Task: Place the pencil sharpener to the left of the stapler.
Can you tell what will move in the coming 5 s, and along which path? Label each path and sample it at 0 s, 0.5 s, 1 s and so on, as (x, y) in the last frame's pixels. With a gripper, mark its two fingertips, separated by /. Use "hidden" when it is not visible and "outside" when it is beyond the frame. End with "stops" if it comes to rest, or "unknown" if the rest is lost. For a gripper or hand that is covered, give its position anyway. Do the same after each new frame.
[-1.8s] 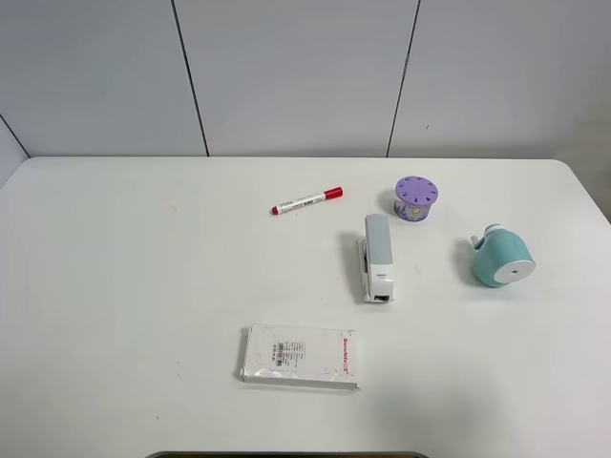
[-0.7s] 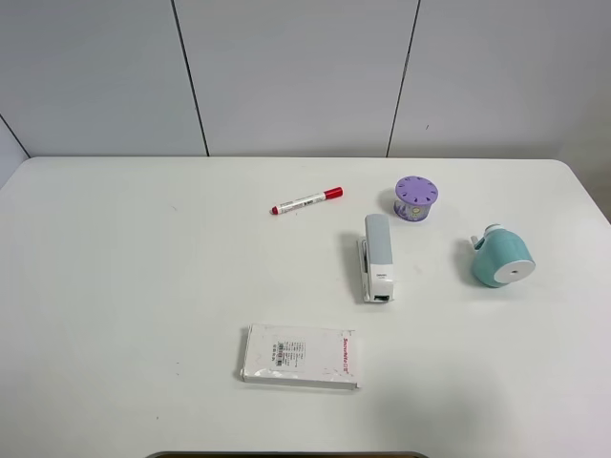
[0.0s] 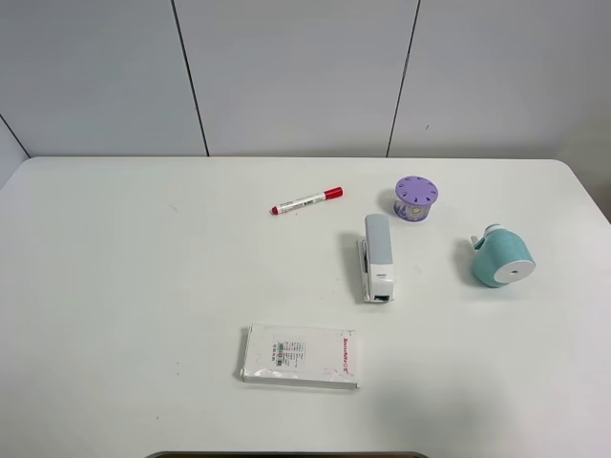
black robot gripper: outside outside outside (606, 219)/(609, 223) (565, 202)/(609, 207) (528, 213)/(602, 218) (499, 233)/(578, 237) (481, 249)/(554, 250) (465, 264)/(533, 263) (464, 274)/(531, 273) (463, 279)/(529, 278)

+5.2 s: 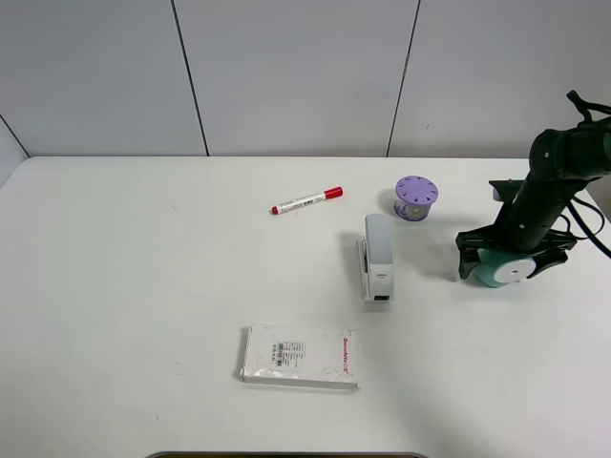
teal pencil sharpener: (503, 257) (503, 258) (503, 258) (508, 246) (503, 221) (472, 193) (404, 176) (319, 179) (287, 207) (285, 227) (285, 244)
black robot gripper: (463, 279)/(529, 278) (472, 278)/(525, 272) (473, 278)/(525, 272) (477, 266)/(532, 261) (469, 239)/(528, 237) (436, 210)/(497, 209) (367, 192)/(432, 192) (286, 197)/(344, 197) (258, 226)/(311, 226) (258, 246)/(308, 246) (260, 264)/(308, 263)

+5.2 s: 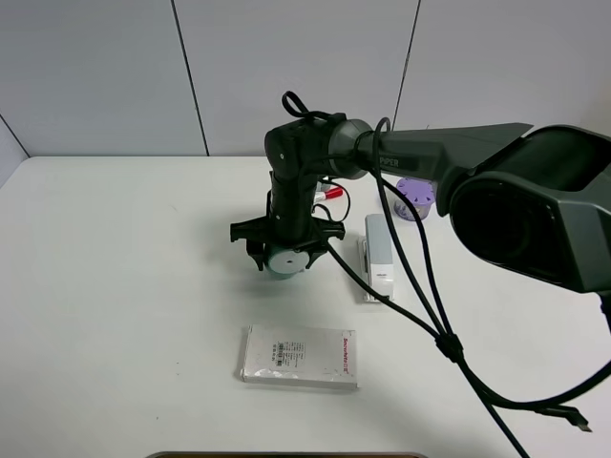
black robot gripper: (261, 270)/(307, 268) (262, 271)/(307, 269) (262, 271)/(307, 269) (261, 272)/(307, 269) (257, 268)/(312, 264) (253, 257)/(320, 251) (248, 250)/(318, 242) (255, 199)/(331, 185) (323, 135)/(405, 124) (440, 118)/(536, 112) outside

